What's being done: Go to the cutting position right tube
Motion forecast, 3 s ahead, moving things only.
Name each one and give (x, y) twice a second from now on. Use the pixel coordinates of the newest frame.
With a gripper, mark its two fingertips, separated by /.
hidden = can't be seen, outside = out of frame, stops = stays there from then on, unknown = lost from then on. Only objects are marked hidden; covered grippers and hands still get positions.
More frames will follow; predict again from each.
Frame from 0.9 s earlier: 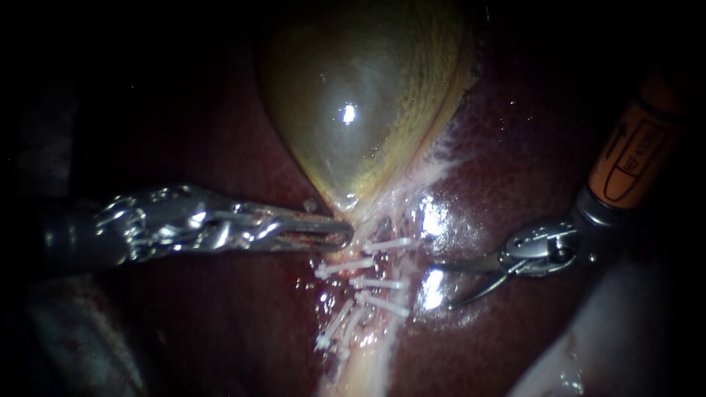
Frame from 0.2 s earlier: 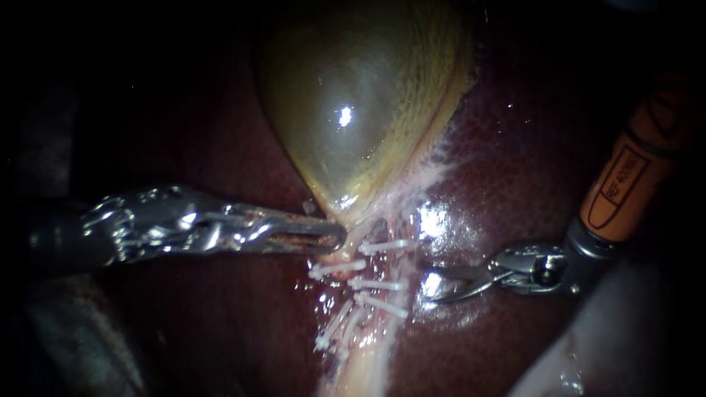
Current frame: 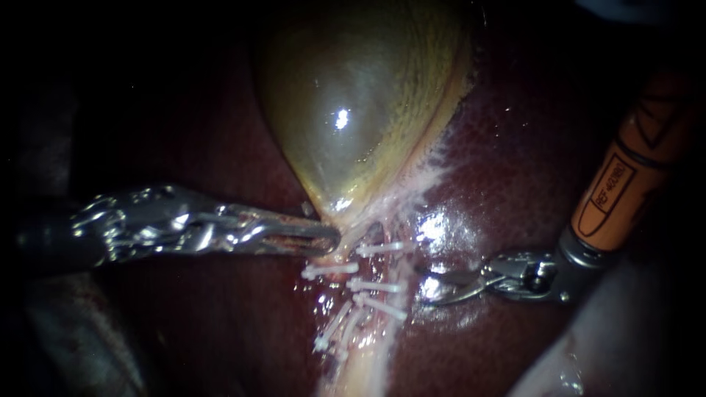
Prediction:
left gripper: (339, 233)/(336, 245) (328, 237)/(325, 249) (323, 244)/(320, 257) stops
right gripper: (417, 271)/(420, 303) (403, 275)/(406, 309) (394, 275)/(394, 305) (386, 275)/(384, 303) (375, 275)/(372, 300) (365, 275)/(364, 292) (356, 277)/(357, 283)

